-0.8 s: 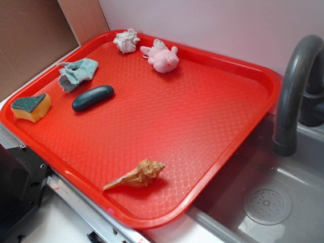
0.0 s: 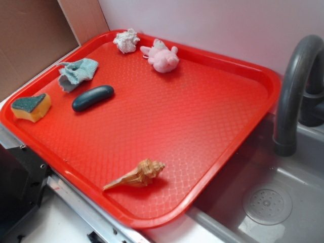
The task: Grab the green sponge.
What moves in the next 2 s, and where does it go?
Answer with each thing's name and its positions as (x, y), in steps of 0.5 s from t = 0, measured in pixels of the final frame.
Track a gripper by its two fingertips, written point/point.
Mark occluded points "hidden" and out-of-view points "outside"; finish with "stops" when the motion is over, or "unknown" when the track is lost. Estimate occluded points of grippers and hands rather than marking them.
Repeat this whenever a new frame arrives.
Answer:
robot's right gripper: outside outside (17, 66)/(20, 91) (32, 85)/(33, 109) (40, 101)/(38, 124)

